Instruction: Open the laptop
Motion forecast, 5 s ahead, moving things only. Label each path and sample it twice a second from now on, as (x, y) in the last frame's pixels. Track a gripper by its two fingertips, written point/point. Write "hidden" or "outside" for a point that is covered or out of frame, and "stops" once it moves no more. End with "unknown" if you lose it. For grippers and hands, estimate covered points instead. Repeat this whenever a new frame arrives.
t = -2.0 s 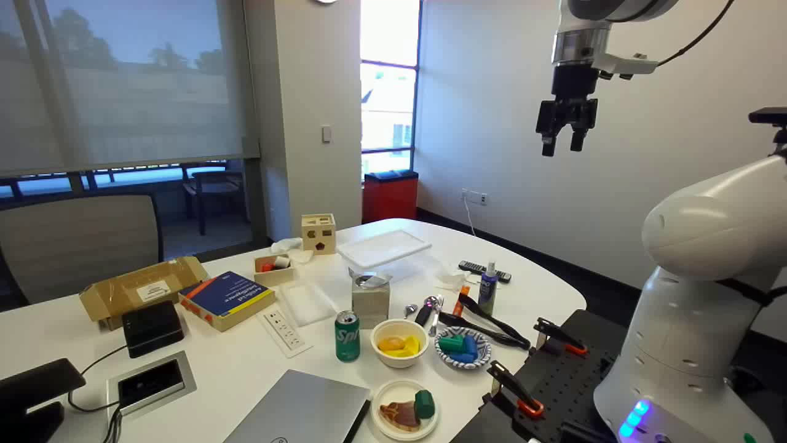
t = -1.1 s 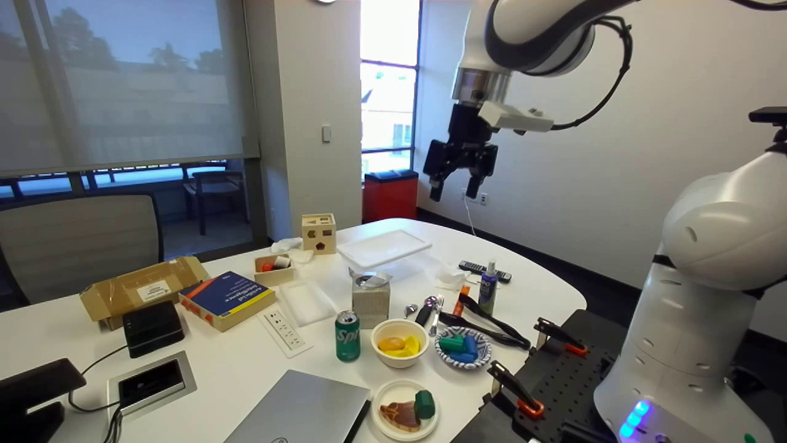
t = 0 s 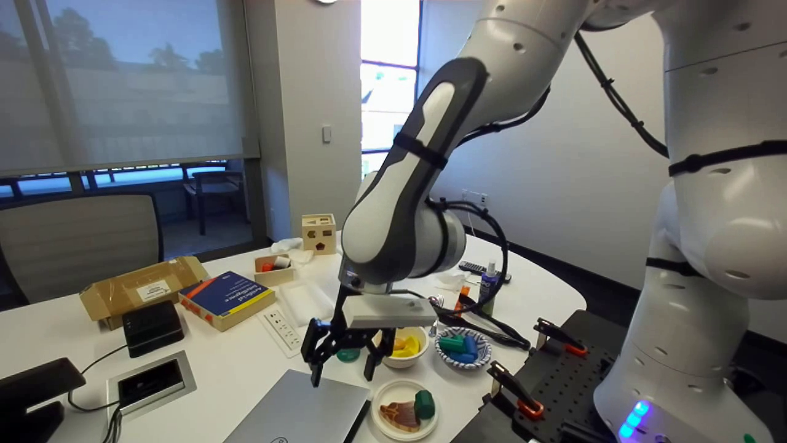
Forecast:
silver Dell laptop: (299, 416) (299, 416) (299, 416) (299, 416) (299, 416) (299, 416) (299, 416) (299, 416) (296, 415) (286, 414) (275, 410)
gripper: (365, 374)/(317, 379) (361, 388)/(316, 381) (373, 378)/(332, 365) (390, 387)/(351, 375) (389, 405)/(350, 394) (378, 414)/(339, 402) (368, 417)/(330, 406) (360, 423)/(321, 411) (356, 421)/(318, 409) (341, 405)/(305, 392) (324, 382)/(289, 367)

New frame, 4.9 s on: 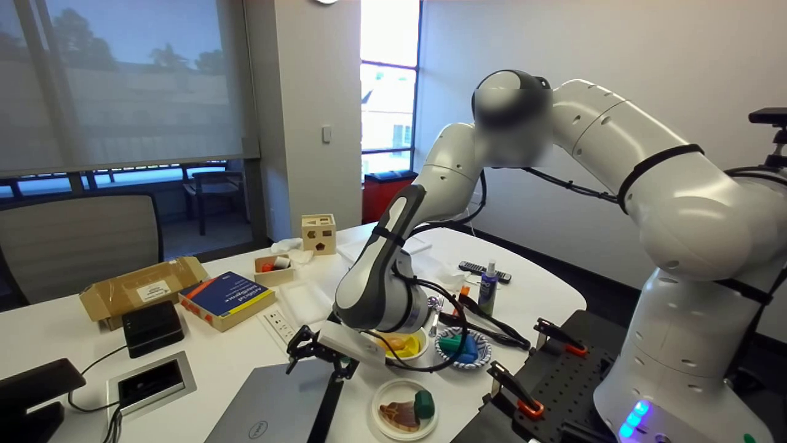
silver Dell laptop: (277, 411) (268, 402) (262, 399) (261, 398) (255, 397) (249, 397) (237, 396) (220, 395) (206, 394) (194, 395) (183, 395)
gripper: (326, 384)/(291, 370) (308, 366)/(273, 351) (286, 357)/(250, 342) (270, 349)/(233, 336) (259, 346)/(221, 335) (240, 342)/(201, 333) (219, 336)/(178, 328) (194, 334)/(149, 330) (164, 336)/(115, 334) (142, 339)/(90, 338) (125, 344)/(70, 343)

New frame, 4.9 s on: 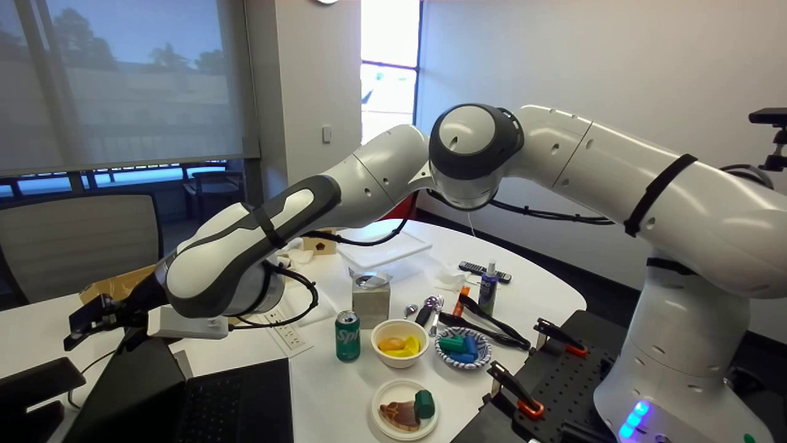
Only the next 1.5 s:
gripper: (126, 344)/(71, 343) (140, 328)/(88, 328) (193, 288)/(147, 291) (256, 283)/(215, 294)

